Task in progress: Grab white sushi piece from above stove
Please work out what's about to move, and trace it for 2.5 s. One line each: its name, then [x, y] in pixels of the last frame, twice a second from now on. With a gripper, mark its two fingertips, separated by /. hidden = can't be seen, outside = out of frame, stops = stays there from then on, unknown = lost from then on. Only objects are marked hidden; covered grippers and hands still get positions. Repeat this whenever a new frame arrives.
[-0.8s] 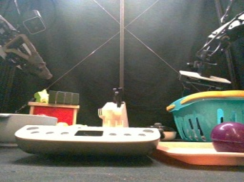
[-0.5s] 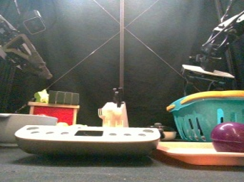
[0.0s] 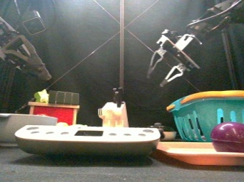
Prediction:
right gripper: [148, 78]/[161, 86] [105, 98]/[118, 105] [102, 109]/[115, 115] [98, 120]/[111, 125] [95, 131]/[108, 134] [98, 133]/[108, 135]

